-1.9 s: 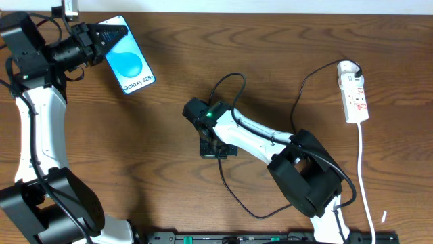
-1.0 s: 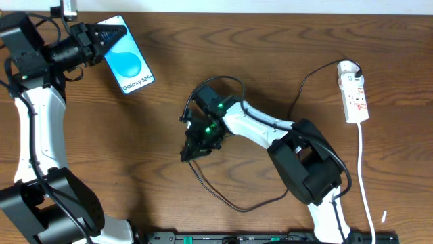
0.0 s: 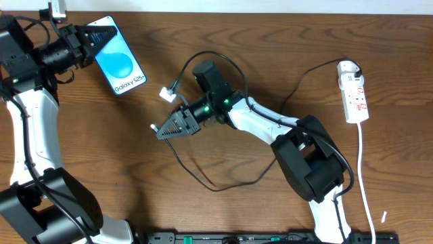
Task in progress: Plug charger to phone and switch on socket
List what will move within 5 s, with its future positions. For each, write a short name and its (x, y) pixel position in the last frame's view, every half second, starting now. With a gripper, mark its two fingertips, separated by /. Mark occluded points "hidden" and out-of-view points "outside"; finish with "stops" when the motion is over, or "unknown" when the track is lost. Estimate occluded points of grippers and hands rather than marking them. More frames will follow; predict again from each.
blue-screen Galaxy smartphone: (116, 56) (120, 53) (123, 51) (127, 48) (128, 48) (129, 47) (130, 49) (138, 49) (135, 47) (129, 44) (125, 42)
black charger cable: (273, 163) (271, 155) (269, 148) (267, 140) (266, 140) (265, 139) stops
robot's left gripper: (115, 30)/(115, 29) (115, 30)/(115, 29) (123, 24)/(123, 23) (126, 22)/(126, 22) (128, 27)/(128, 26) (126, 24)/(126, 23) (128, 25)/(128, 25) (139, 26)/(139, 25) (128, 19)/(128, 18) (121, 18)/(121, 17) (123, 18)/(123, 17)
robot's right gripper: (158, 137)/(158, 137) (157, 110)/(157, 110) (157, 105)/(157, 105) (156, 103)/(156, 103) (156, 102)/(156, 102) (155, 98)/(155, 98) stops

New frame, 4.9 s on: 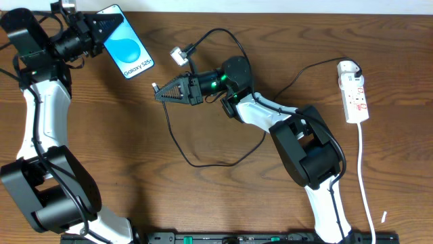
blue-screen Galaxy smartphone: (124, 42) (129, 43) (134, 44) (138, 45) (143, 45) (139, 45) (137, 45) (139, 45) stops
robot's left gripper: (122, 18)/(122, 17) (133, 18)/(133, 18) (134, 20)/(134, 19) (135, 20)/(135, 19) (143, 20)/(143, 20) (142, 20)/(142, 20) (137, 20)/(137, 19) (137, 20)/(138, 20) (143, 20)/(143, 20) stops

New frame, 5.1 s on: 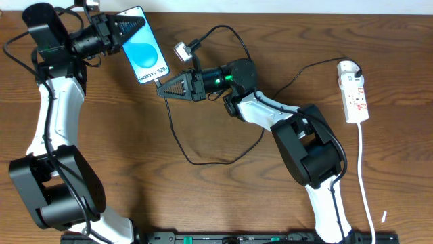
robot's left gripper: (143, 21)/(143, 21) (143, 21)/(143, 21) (145, 21)/(146, 20) (145, 19)/(145, 19) (144, 19)/(144, 18) (144, 18)/(144, 18) (147, 20)/(147, 20) (149, 22)/(149, 22) (137, 22)/(137, 21) stops
robot's right gripper: (158, 92)/(158, 92) (159, 92)/(159, 92) (159, 91)/(159, 91) (158, 88)/(158, 88) (157, 85)/(157, 85) (157, 83)/(157, 83) (157, 78)/(157, 78) (159, 78)/(157, 73) (167, 72)/(166, 68) (175, 73)/(182, 77) (190, 88)/(210, 93)

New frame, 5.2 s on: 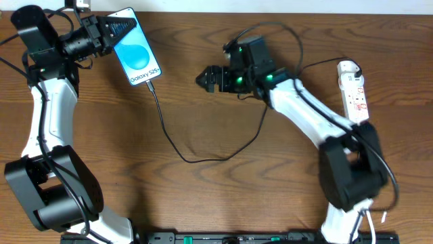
blue-screen Galaxy smartphone: (133, 47) (140, 65) (142, 86) (149, 100) (152, 115) (154, 127) (154, 130) (154, 135) (155, 140) (155, 146) (155, 149)
black charger cable: (257, 136) (256, 138) (258, 144) (262, 152) (266, 158) (270, 161) (271, 161) (271, 162) stops
robot's left gripper: (135, 22)/(135, 22) (140, 44)/(141, 43) (142, 67)/(143, 67) (152, 80)/(152, 79) (155, 97)/(156, 96) (158, 113)/(159, 112) (155, 114)/(156, 114) (156, 120)/(157, 119) (156, 125)/(157, 125) (156, 131)/(157, 130) (156, 134)/(157, 134)
robot's right gripper: (198, 80)/(223, 81) (213, 69)/(243, 67) (216, 74)/(247, 72) stops

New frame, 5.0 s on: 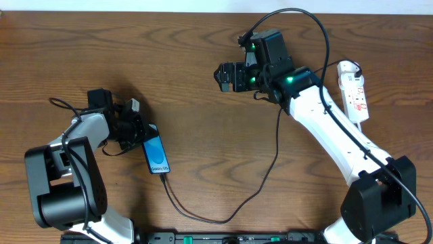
robot's left gripper: (156, 134)/(157, 134) (154, 135)/(158, 133) (153, 136)/(163, 129) (151, 135)/(168, 124) (148, 135)/(166, 123) (143, 135)/(162, 122) (143, 136)/(162, 122) (142, 137)/(161, 123) (142, 137)/(161, 123) (139, 139)/(158, 125) (132, 142)/(153, 127)

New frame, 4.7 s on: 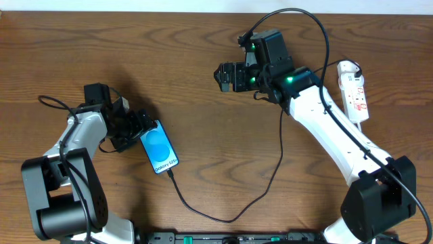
robot's left gripper: (136, 140)/(156, 126) (126, 149)/(148, 134) (112, 132)/(140, 120) (126, 114)/(159, 111) (124, 104)/(158, 101) stops
robot's right gripper: (216, 75)/(246, 72) (216, 75)/(246, 72) (216, 74)/(246, 72) (216, 75)/(247, 72) (217, 76)/(247, 72) (220, 82)/(250, 78) (256, 83)/(282, 84) (294, 78)/(321, 82) (342, 74)/(369, 82) (367, 66)/(397, 71) (364, 75)/(391, 79)

